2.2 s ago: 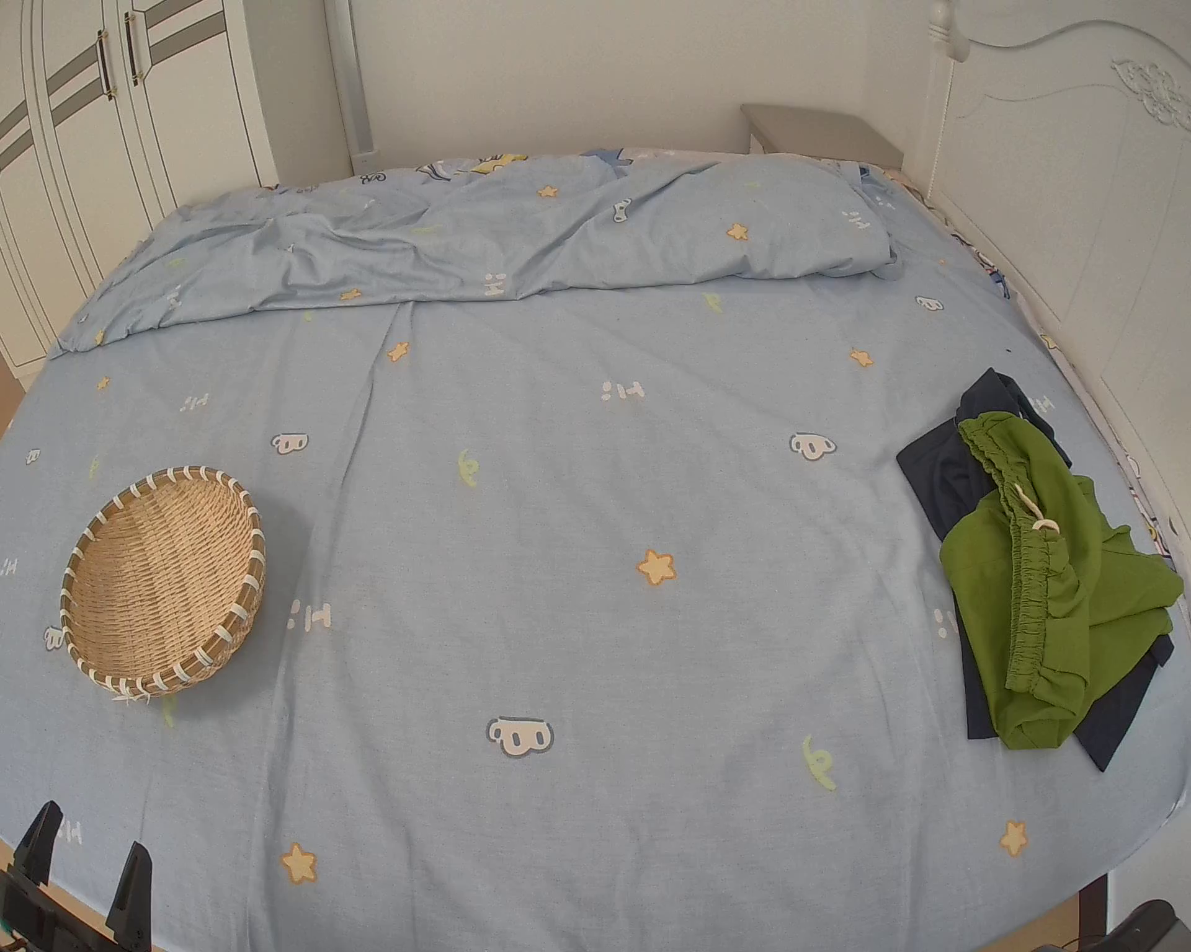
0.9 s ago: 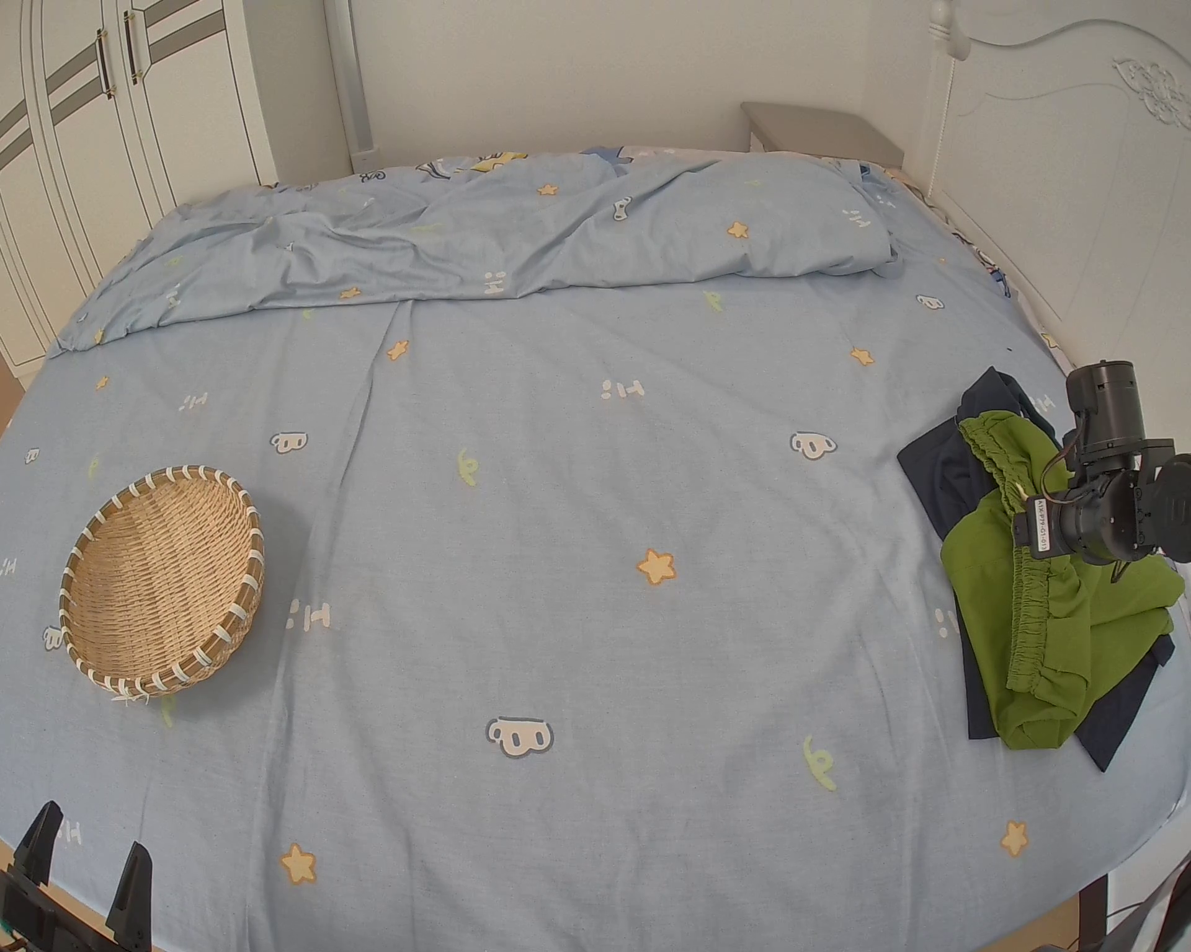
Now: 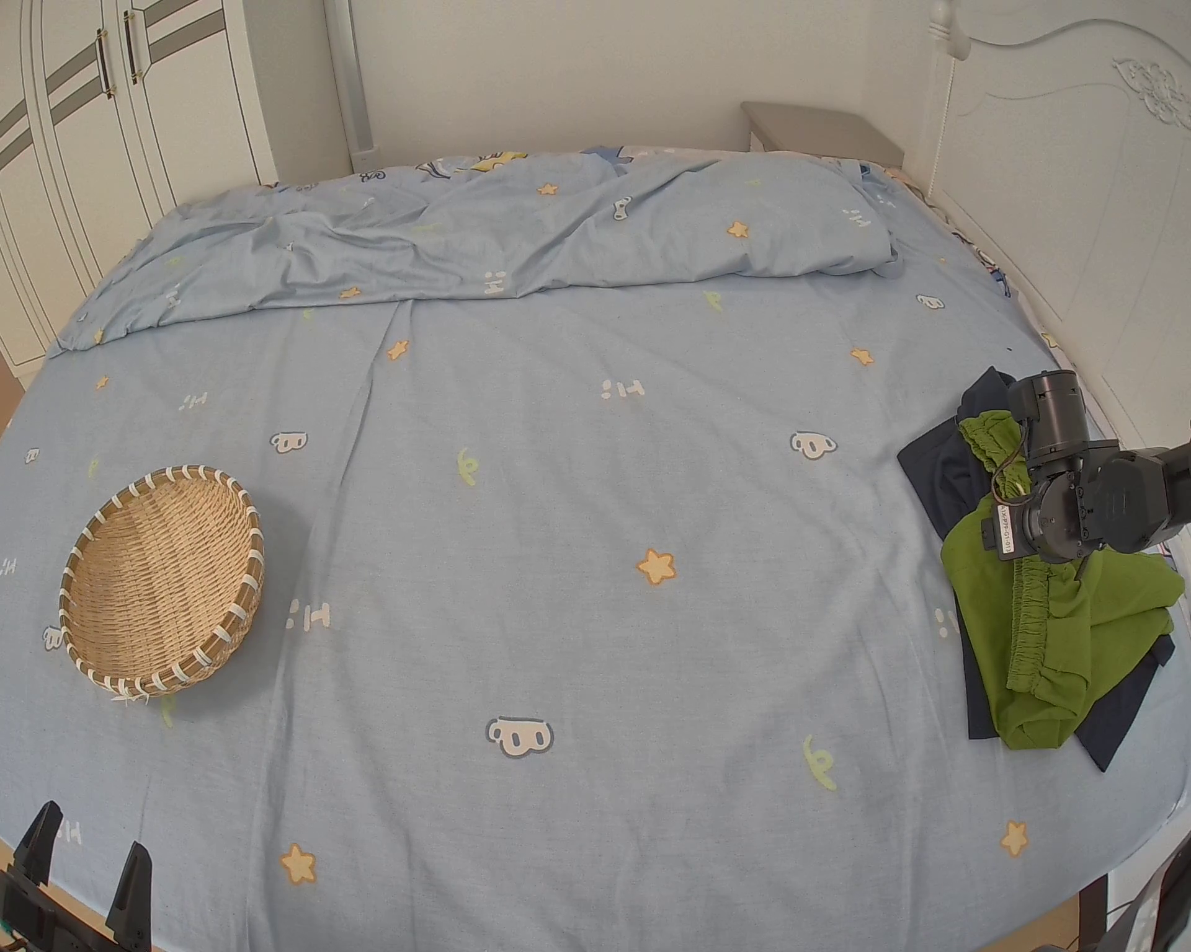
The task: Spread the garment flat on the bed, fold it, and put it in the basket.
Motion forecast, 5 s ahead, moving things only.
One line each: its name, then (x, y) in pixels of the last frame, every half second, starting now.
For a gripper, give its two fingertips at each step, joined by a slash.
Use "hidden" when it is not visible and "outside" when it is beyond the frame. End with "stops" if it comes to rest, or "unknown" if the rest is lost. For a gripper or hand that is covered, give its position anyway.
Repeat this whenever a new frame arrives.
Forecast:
green shorts: (1051, 588) (1051, 588) (1047, 585) (1042, 582) (1016, 584) (906, 600) (796, 617) (674, 657) (642, 666) stops
robot's left gripper: (52, 798)/(134, 841) (52, 798)/(133, 841) (52, 798)/(133, 841) (52, 798)/(133, 841) (52, 798)/(134, 841) (52, 798)/(134, 841) (52, 798)/(133, 841) (52, 798)/(134, 841) (51, 797)/(133, 840) (20, 712)/(64, 761) (263, 749)/(304, 755)
robot's right gripper: (989, 534)/(1069, 513) (1000, 540)/(1078, 519) (1042, 532)/(1049, 530) (1039, 495)/(1049, 493) (961, 480)/(972, 481) (826, 470)/(839, 472) (605, 426)/(622, 429) (442, 509)/(474, 510) (403, 537)/(536, 540) (605, 475)/(720, 504) (850, 525)/(927, 562)

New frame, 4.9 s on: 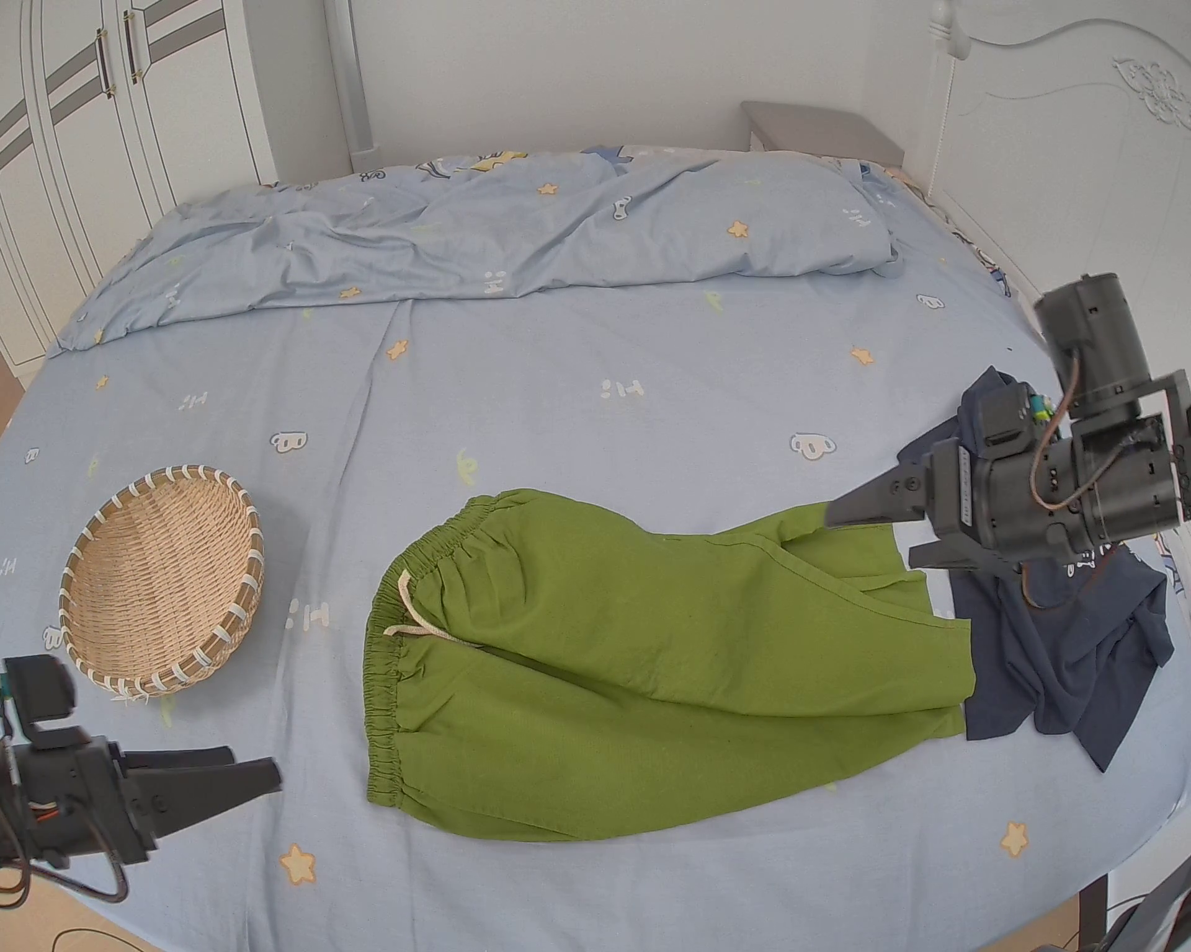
green shorts: (642, 666) (642, 666) (642, 666) (642, 666) (641, 666) (636, 668) (625, 669) (613, 670) (607, 671) (607, 671) (609, 685)
robot's left gripper: (222, 745)/(260, 760) (322, 808)/(372, 790) (354, 802)/(397, 777) (375, 787)/(416, 760) (387, 769)/(401, 757) (355, 780)/(358, 776) (312, 770)/(315, 766) stops
robot's right gripper: (822, 521)/(904, 557) (892, 524)/(956, 560) (905, 529)/(967, 564) (908, 532)/(969, 565) (904, 539)/(967, 571) (911, 556)/(973, 585) (964, 688)/(1007, 703) (931, 770)/(967, 770) (886, 767)/(918, 763) (860, 767)/(893, 758) (884, 760)/(887, 759)

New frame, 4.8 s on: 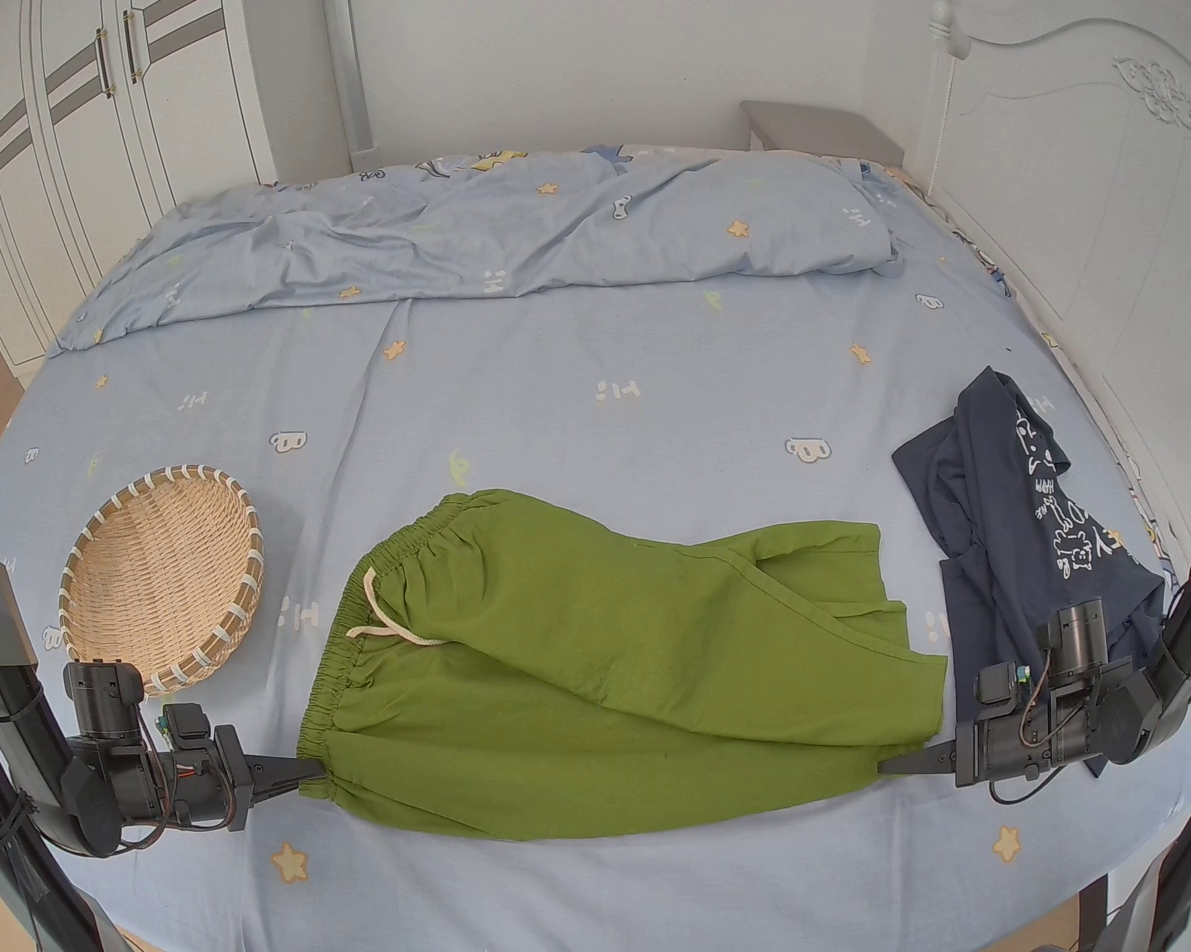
green shorts: (607, 671) (613, 706) (619, 741) (618, 767) stops
robot's left gripper: (312, 765)/(314, 760) (314, 777)/(316, 772) (300, 825)/(302, 820) (293, 893)/(296, 890) (282, 903)/(306, 886) (242, 850)/(274, 816) (221, 589)/(253, 534) (357, 537)/(401, 482) (393, 598)/(441, 551) (418, 618)/(458, 584) (429, 602)/(435, 597)
robot's right gripper: (875, 768)/(882, 767) (903, 752)/(906, 752) (920, 809)/(923, 808) (909, 854)/(912, 853) (885, 875)/(917, 866) (905, 862)/(941, 842) (941, 782)/(977, 763) (959, 684)/(995, 669) (947, 697)/(984, 677) (943, 705)/(980, 684) (942, 708)/(979, 686)

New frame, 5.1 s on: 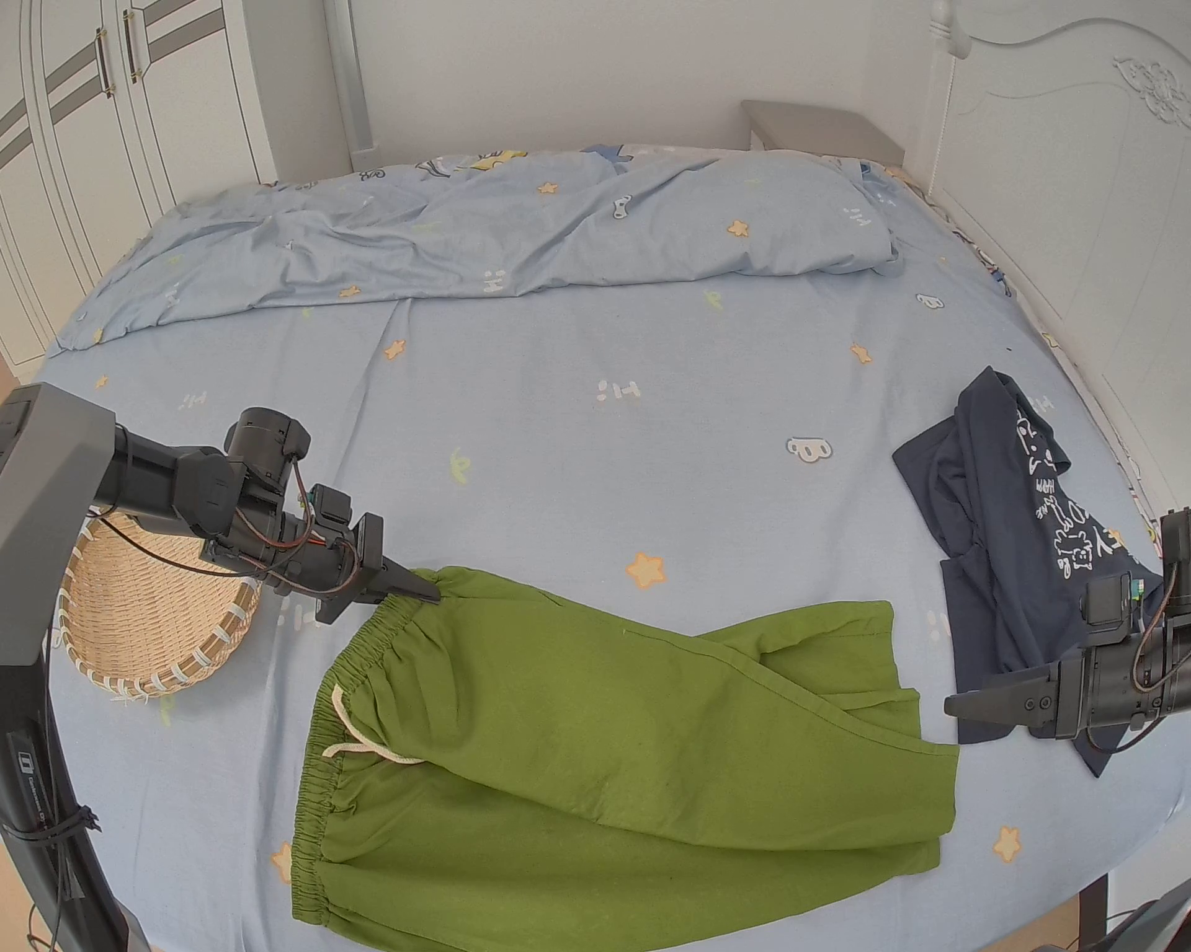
green shorts: (608, 770) (603, 760) (603, 760) (603, 759) (603, 757) (610, 733) (622, 694) (616, 662) (612, 660) (613, 669) (614, 677)
robot's left gripper: (425, 594)/(430, 589) (406, 570)/(411, 564) (406, 570)/(412, 565) (404, 569)/(409, 564) (401, 568)/(407, 563) (366, 541)/(371, 537) (342, 516)/(348, 512) (323, 494)/(328, 490) (324, 493)/(329, 489) (323, 506)/(336, 496) (317, 507)/(360, 472)
robot's right gripper: (942, 707)/(979, 686) (946, 747)/(984, 735) (926, 761)/(967, 762) (895, 761)/(936, 763) (913, 747)/(916, 747) (933, 661)/(936, 662) (937, 480)/(940, 481) (879, 388)/(883, 389) (839, 366)/(843, 367) (811, 390)/(819, 392) (783, 390)/(842, 406)

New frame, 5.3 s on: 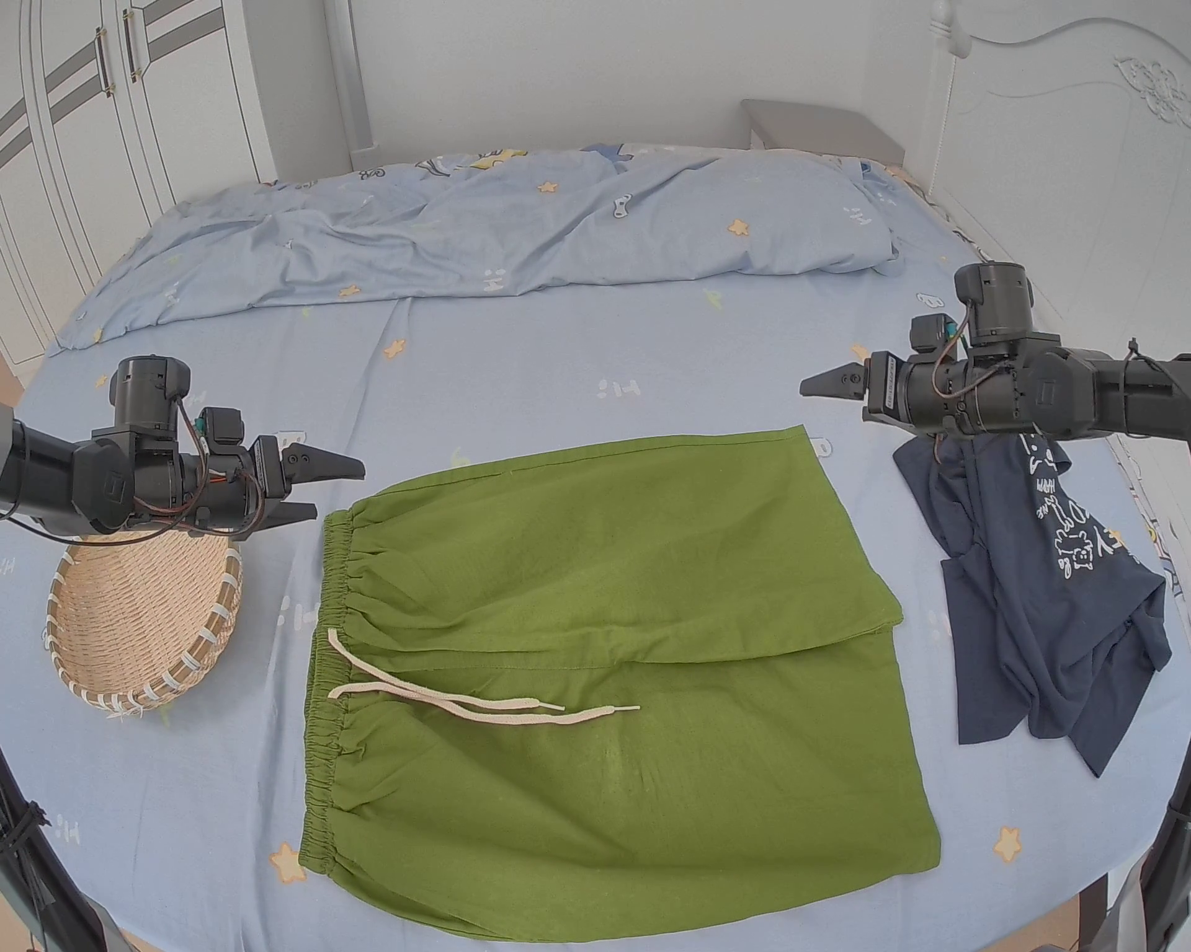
robot's left gripper: (311, 505)/(355, 466) (311, 684)/(349, 639) (313, 866)/(346, 868) (319, 878)/(351, 880) (324, 847)/(355, 848) (333, 843)/(336, 843) (312, 856)/(315, 856) stops
robot's right gripper: (799, 394)/(859, 417) (863, 547)/(922, 566) (904, 635)/(955, 647) (906, 635)/(955, 646) (905, 638)/(954, 649) (902, 643)/(951, 653) (901, 751)/(951, 748) (899, 850)/(939, 838) (881, 861)/(911, 857) (868, 857)/(895, 853) (882, 859)/(887, 858)

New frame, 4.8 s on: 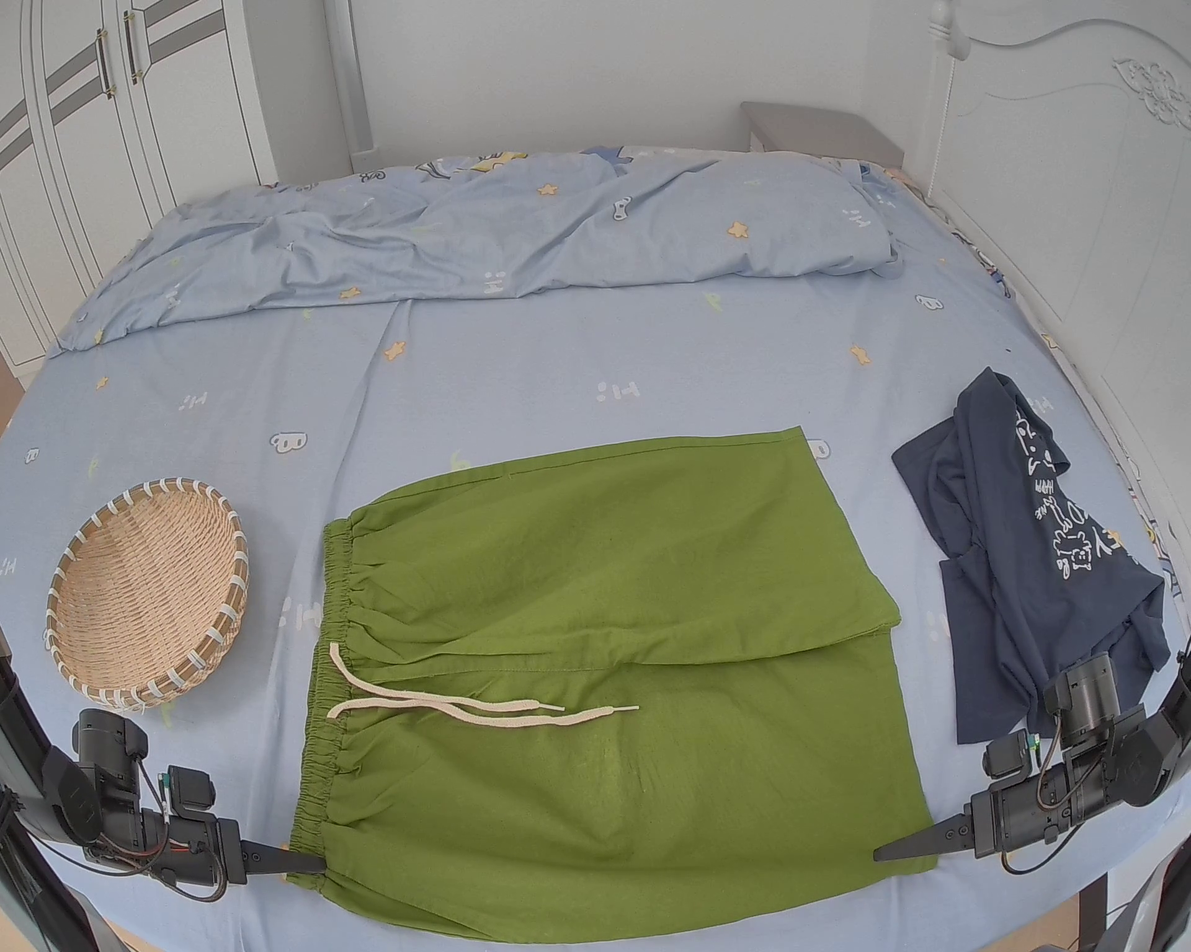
green shorts: (612, 686) (614, 690) (616, 700) (616, 728) (614, 734) (612, 659) (610, 610) (607, 593) stops
robot's left gripper: (313, 861)/(316, 860) (311, 860)/(315, 859) (306, 871)/(310, 870) (298, 917)/(301, 916) (287, 927)/(289, 923) (238, 788)/(240, 783) (241, 646)/(243, 639) (261, 610)/(264, 604) (265, 601)/(268, 594) (276, 592)/(279, 586) (287, 593)/(297, 573)
robot's right gripper: (870, 856)/(893, 854) (894, 875)/(897, 874) (903, 885)/(905, 885) (909, 918)/(912, 917) (923, 881)/(926, 880) (962, 647)/(964, 649) (940, 420)/(942, 426) (879, 411)/(882, 417) (842, 394)/(845, 399) (830, 410)/(833, 415) (826, 424)/(832, 432)

